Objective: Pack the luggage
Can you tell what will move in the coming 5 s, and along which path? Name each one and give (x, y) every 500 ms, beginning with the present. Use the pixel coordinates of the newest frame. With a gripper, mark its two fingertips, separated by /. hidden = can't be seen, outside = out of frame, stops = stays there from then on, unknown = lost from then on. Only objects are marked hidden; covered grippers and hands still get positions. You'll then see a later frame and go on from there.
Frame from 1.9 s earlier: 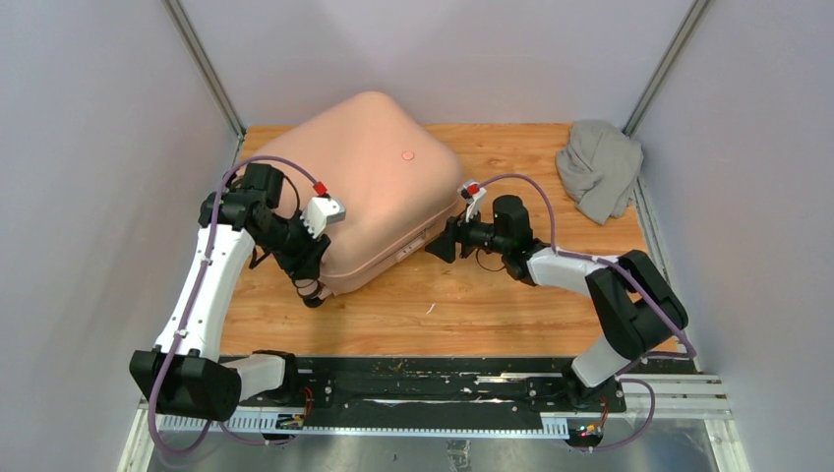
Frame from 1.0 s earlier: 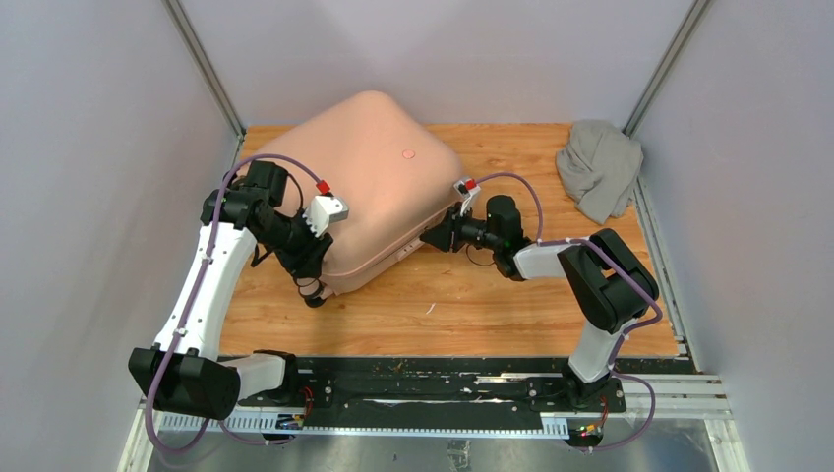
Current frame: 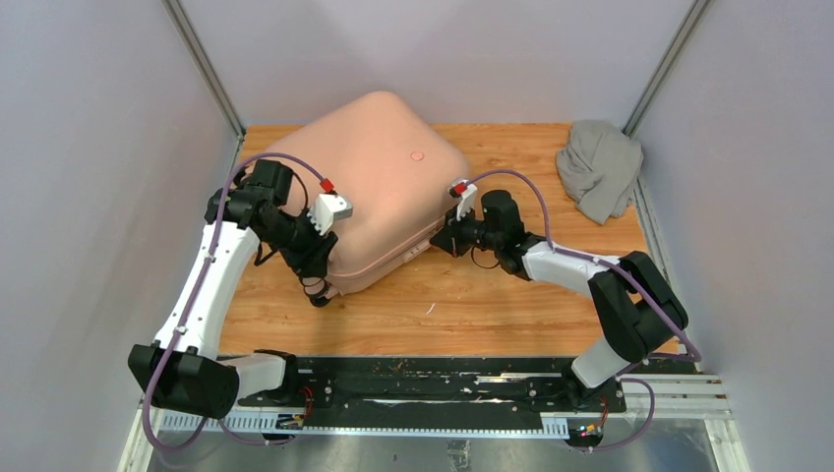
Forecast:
robot's left gripper: (319, 260)/(328, 273) (321, 263)/(330, 276) (322, 264)/(333, 276) (324, 264)/(335, 275) (347, 257)/(357, 266) (290, 192)/(320, 216) (244, 166)/(274, 185) (244, 163)/(272, 182) (257, 181)/(269, 190) (249, 204)/(262, 213) (243, 215)/(258, 222)
robot's right gripper: (430, 240)/(430, 240) (412, 253)/(412, 253) (392, 267)/(392, 267) (383, 271)/(387, 268) (435, 248)/(455, 243) (437, 232)/(453, 231) (433, 233)/(450, 234) (440, 245)/(458, 244) (429, 249)/(443, 241) (434, 255)/(449, 249) (428, 247)/(441, 232)

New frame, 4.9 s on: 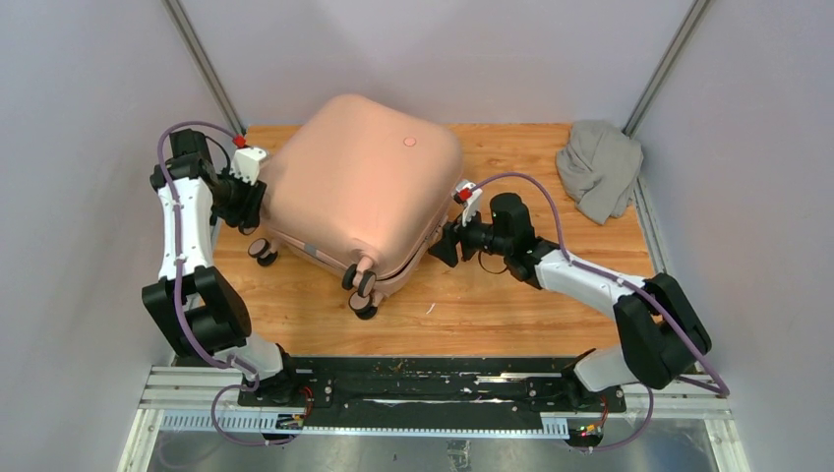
robot's right gripper: (429, 249)/(443, 235) (422, 251)/(432, 236) (422, 252)/(431, 241) (431, 237)/(442, 224) (426, 238)/(435, 227) (425, 241)/(431, 232) (422, 252)/(427, 244) (422, 248)/(426, 244) (428, 243)/(430, 242) (429, 247)/(429, 247) (426, 249)/(426, 249)

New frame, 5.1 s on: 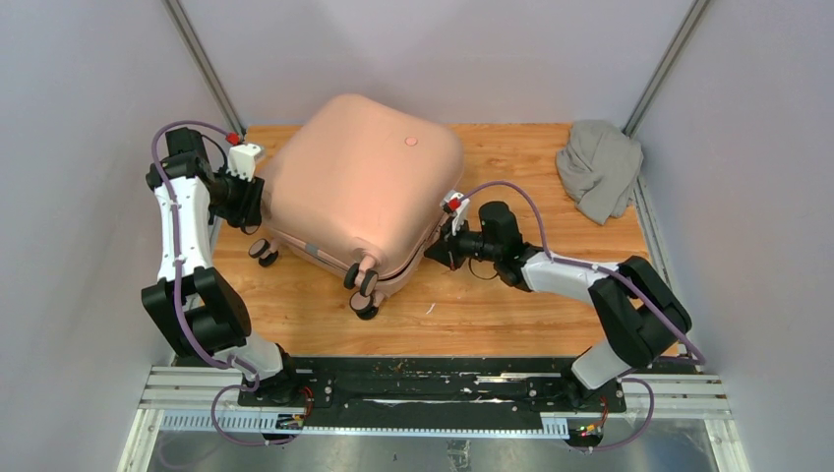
pink hard-shell suitcase: (361, 194) (361, 194) (363, 197) (364, 200) (356, 196) (344, 186) stops
robot's left gripper: (245, 214)/(261, 220) (246, 214)/(261, 220) (244, 215)/(260, 221) (245, 220)/(261, 226) (248, 231)/(264, 236) stops
robot's right gripper: (423, 253)/(423, 253) (410, 281)/(410, 281) (396, 297)/(397, 297) (433, 281)/(445, 273) (432, 247)/(440, 246) (431, 211)/(450, 205) (443, 232)/(468, 224) (425, 244)/(435, 233) (416, 250)/(422, 239) (418, 249)/(418, 249) (419, 249)/(419, 249)

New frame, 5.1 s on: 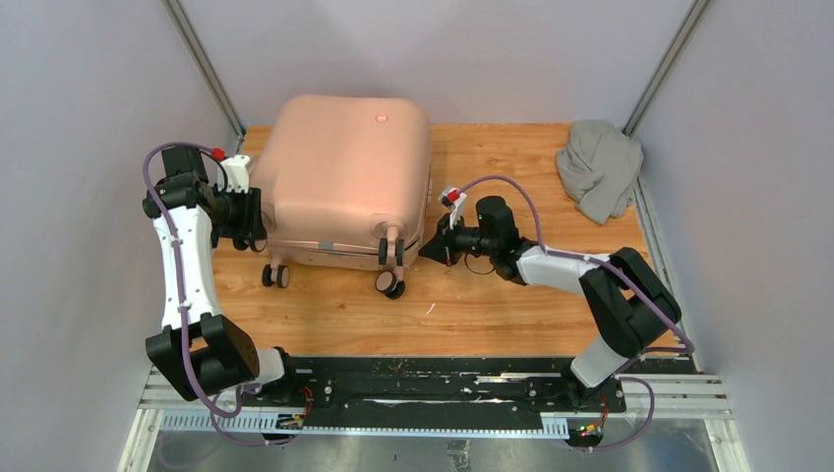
robot's left gripper: (248, 232)/(265, 234) (245, 231)/(262, 233) (247, 229)/(264, 231) (251, 232)/(268, 235) (270, 194)/(299, 234) (367, 227)/(344, 263) (415, 250)/(382, 267) (403, 253)/(388, 263) (411, 244)/(397, 257) (408, 215)/(408, 216) (402, 222)/(382, 250)
robot's right gripper: (418, 252)/(418, 252) (409, 265)/(409, 265) (416, 269)/(416, 269) (418, 269)/(418, 269) (414, 271)/(414, 271) (413, 272)/(413, 272) (413, 272)/(413, 272) (417, 271)/(417, 271) (428, 266)/(428, 266) (434, 264)/(434, 264) (439, 256)/(457, 245)

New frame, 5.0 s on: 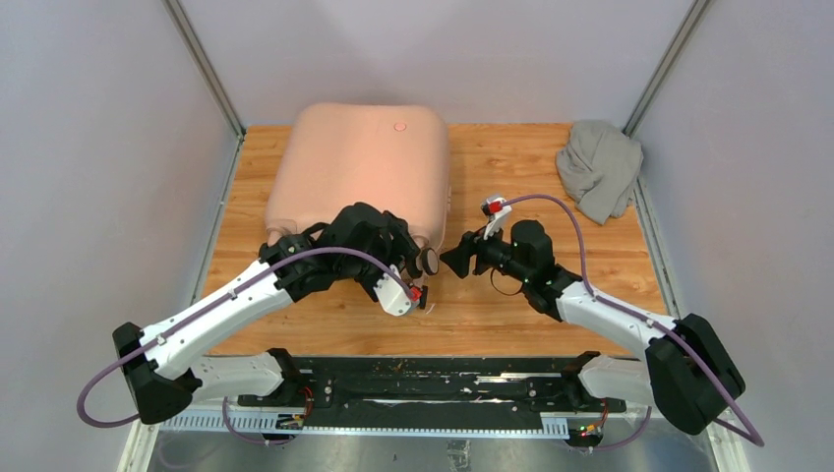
robot's left gripper: (403, 224)/(380, 253) (425, 231)/(395, 258) (442, 241)/(409, 265) (433, 250)/(416, 260) (427, 247)/(411, 257) (425, 246)/(408, 256) (424, 239)/(407, 250) (423, 236)/(406, 247) (429, 231)/(413, 243) (439, 223)/(424, 237) (446, 210)/(434, 226)
robot's right gripper: (440, 255)/(458, 244) (444, 264)/(459, 250) (444, 264)/(458, 251) (442, 266)/(453, 255) (446, 255)/(457, 244) (438, 254)/(446, 243) (434, 248)/(437, 244) stops

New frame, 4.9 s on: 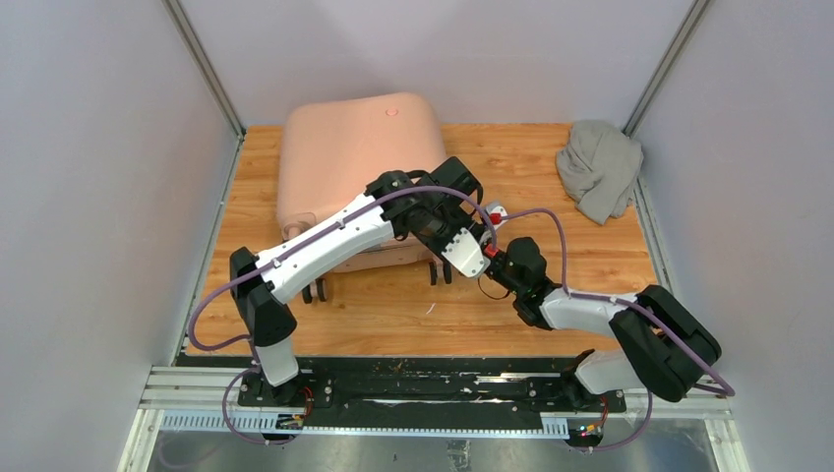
robot's left gripper: (446, 211)/(433, 227) (450, 150)/(450, 150) (389, 158)/(390, 193) (261, 214)/(259, 249) (287, 220)/(273, 260) (321, 212)/(306, 250) (331, 223)/(314, 259) (333, 236)/(323, 258) (332, 228)/(323, 255) (334, 230)/(326, 256) (340, 231)/(330, 257)
robot's right gripper: (437, 244)/(437, 244) (419, 255)/(419, 255) (435, 270)/(448, 263) (439, 272)/(455, 267) (430, 267)/(447, 264) (438, 219)/(454, 221) (446, 222)/(464, 223) (451, 254)/(470, 252) (428, 239)/(444, 233) (422, 228)/(436, 224) (421, 229)/(430, 226)

